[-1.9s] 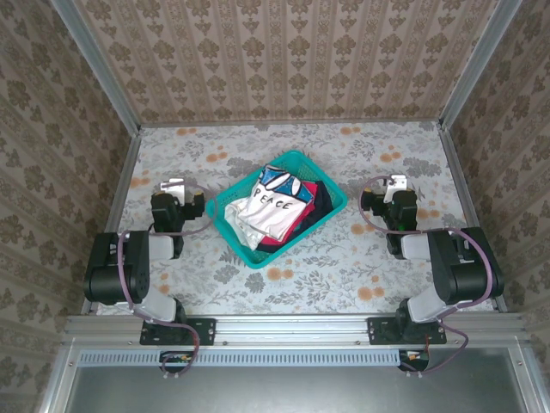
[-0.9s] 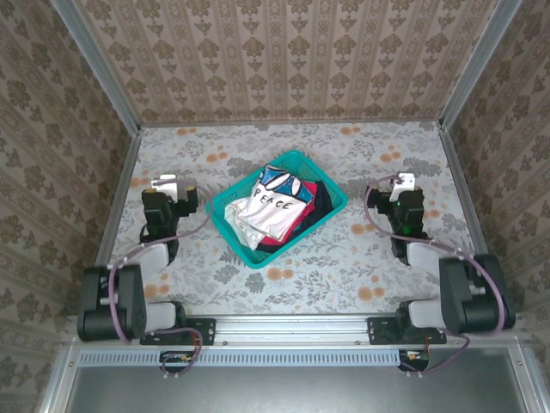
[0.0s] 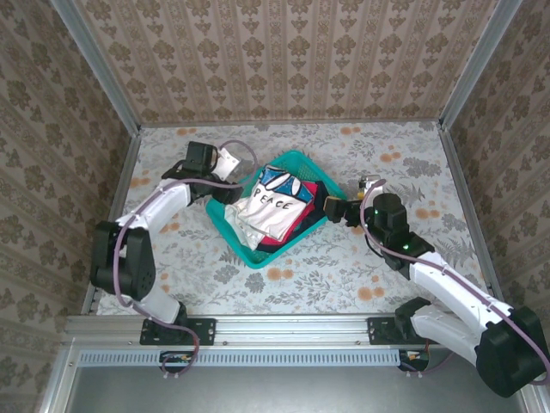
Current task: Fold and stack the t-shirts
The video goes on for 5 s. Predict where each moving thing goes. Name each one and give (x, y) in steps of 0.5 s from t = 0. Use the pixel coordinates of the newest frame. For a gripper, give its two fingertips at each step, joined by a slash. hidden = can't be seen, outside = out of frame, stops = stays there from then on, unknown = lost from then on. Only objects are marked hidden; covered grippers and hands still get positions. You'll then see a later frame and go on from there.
teal plastic basket: (277, 208) (280, 207) (312, 193) (337, 182) (338, 182) (341, 180) (364, 173) (409, 163) (428, 156) (431, 154) (433, 153)
white t-shirt with daisy print: (270, 206) (273, 205) (303, 194) (328, 185) (329, 185) (334, 184) (359, 177) (404, 166) (423, 159) (425, 158) (428, 155)
red t-shirt: (286, 211) (290, 209) (320, 194) (344, 183) (345, 183) (348, 181) (369, 172) (412, 160) (430, 154) stops
black t-shirt: (295, 215) (298, 212) (328, 195) (353, 182) (353, 182) (356, 180) (378, 170) (421, 158) (439, 153) stops
robot's left gripper: (221, 179)/(238, 191) (233, 188)/(236, 190) (256, 189)/(258, 189) (292, 195)/(304, 193) (251, 199)/(277, 207) (229, 205)/(258, 220) (243, 208)/(269, 226) (261, 203)/(284, 225) (262, 203)/(285, 226) (267, 202)/(289, 225) (275, 203)/(296, 228)
robot's right gripper: (329, 198)/(357, 195) (331, 200)/(359, 198) (330, 192)/(359, 192) (333, 182)/(363, 187) (302, 172)/(331, 173) (293, 178)/(304, 177) (317, 177)/(319, 177) (369, 165)/(371, 164) (390, 156)/(392, 155) (379, 147)/(403, 143) (404, 142)/(421, 144)

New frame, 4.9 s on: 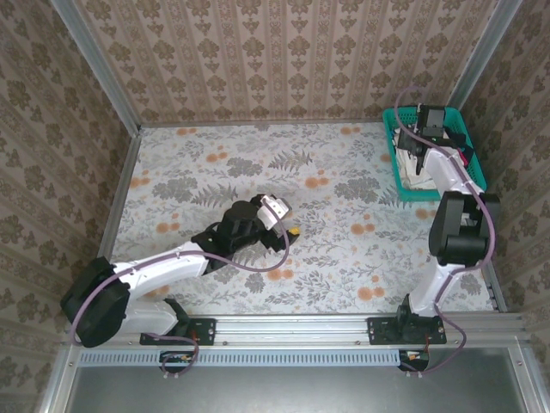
white t-shirt with daisy print: (426, 157) (435, 150) (443, 142) (439, 116) (428, 123) (414, 132) (399, 141) (384, 149) (375, 146) (348, 154) (309, 172)
robot's left gripper: (275, 203)/(296, 228) (276, 204)/(297, 229) (281, 201)/(301, 226) (284, 199)/(304, 224) (282, 190)/(304, 211) (317, 153)/(338, 169) (357, 164)/(363, 169) (335, 165)/(341, 170) (345, 181)/(357, 201) (308, 159)/(309, 161) (252, 115)/(254, 116)
robot's right gripper: (406, 137)/(427, 140) (410, 145)/(411, 145) (456, 98)/(457, 98) (482, 56)/(483, 56) (457, 73)/(458, 73) (425, 72)/(425, 72) (410, 99)/(410, 99) (410, 103)/(410, 103) (400, 100)/(400, 100) (387, 104)/(387, 104) (337, 87)/(366, 75)

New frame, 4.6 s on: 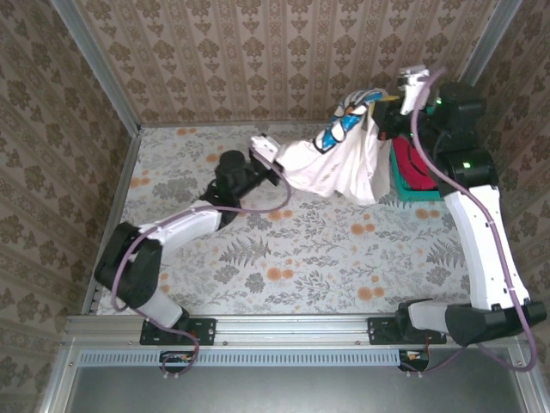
white t-shirt with daisy print: (342, 156) (300, 176) (259, 197) (256, 195) (253, 192) (251, 179) (262, 152) (274, 153) (268, 178) (264, 182) (264, 182)
robot's left gripper: (291, 147)/(292, 148) (252, 123)/(254, 124) (244, 147)/(246, 148) (228, 157)/(229, 157) (209, 155)/(211, 155) (207, 156)/(208, 156) (177, 96)/(179, 96) (186, 129)/(188, 130) (191, 157)/(192, 156) (176, 162)/(202, 153) (191, 207)/(217, 196)
robot's right gripper: (374, 102)/(374, 102) (337, 98)/(369, 86) (291, 178)/(315, 165) (282, 204)/(304, 200) (304, 201)/(313, 204) (307, 195)/(307, 195) (352, 81)/(352, 81) (365, 120)/(365, 120) (358, 149)/(358, 149) (350, 140)/(369, 146) (347, 171)/(365, 177)

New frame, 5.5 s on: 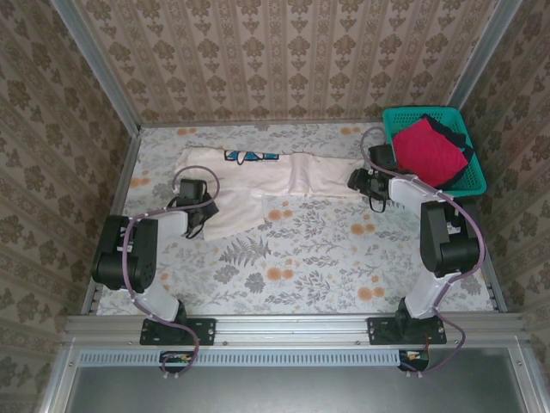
white t-shirt with daisy print: (264, 182) (264, 182) (264, 182) (264, 182) (273, 174) (269, 161) (257, 143) (244, 121) (240, 109) (262, 187) (264, 196)
robot's left gripper: (207, 208)/(207, 208) (208, 210)/(208, 210) (207, 209)/(208, 209) (207, 208)/(207, 208) (187, 182)/(187, 182) (132, 162)/(132, 162) (149, 137)/(149, 137) (106, 33)/(107, 33) (131, 112)/(131, 112) (178, 234)/(178, 234) (181, 257)/(182, 256)
robot's right gripper: (354, 182)/(369, 189) (359, 193)/(367, 197) (358, 184)/(370, 190) (364, 188)/(364, 188) (375, 149)/(375, 149) (425, 130)/(426, 130) (388, 120)/(389, 120) (389, 18)/(389, 18) (386, 94)/(387, 94) (368, 214)/(368, 214) (372, 232)/(372, 232)

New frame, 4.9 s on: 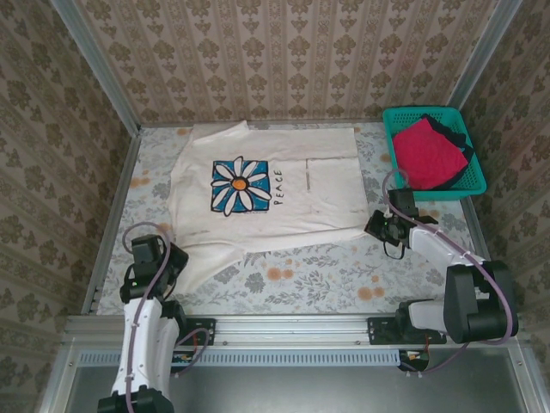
robot's left gripper: (182, 255)/(182, 255) (158, 249)/(177, 226) (179, 193)/(204, 179) (186, 202)/(207, 186) (177, 195)/(201, 179) (172, 254)/(192, 233) (181, 260)/(189, 243) (186, 253)/(188, 249) (185, 250)/(185, 250) stops
robot's right gripper: (371, 228)/(371, 228) (356, 209)/(379, 218) (326, 186)/(346, 192) (334, 184)/(353, 191) (337, 182)/(357, 189) (337, 189)/(359, 194) (337, 190)/(359, 195) (338, 190)/(359, 196) (370, 224)/(389, 235) (370, 240)/(379, 246) (375, 241)/(375, 241)

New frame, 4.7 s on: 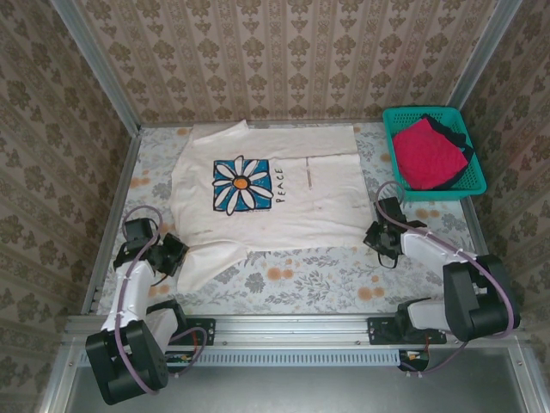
white t-shirt with daisy print: (266, 195) (266, 197) (265, 189) (265, 181) (266, 176) (266, 173) (266, 171) stops
robot's left gripper: (186, 251)/(186, 251) (181, 251)/(182, 251) (174, 229)/(174, 229) (175, 206)/(176, 205) (177, 190)/(177, 190) (176, 178)/(177, 178) (177, 174)/(177, 173) (177, 166)/(178, 166) (179, 163)/(180, 162) (182, 165)/(182, 165) (168, 181)/(190, 164)
robot's right gripper: (372, 242)/(375, 243) (380, 241)/(380, 241) (379, 221)/(379, 221) (375, 201)/(375, 201) (370, 185)/(370, 185) (366, 180)/(366, 180) (363, 178)/(364, 178) (361, 179)/(361, 179) (360, 182)/(360, 182) (360, 180)/(360, 180) (351, 169)/(371, 177)

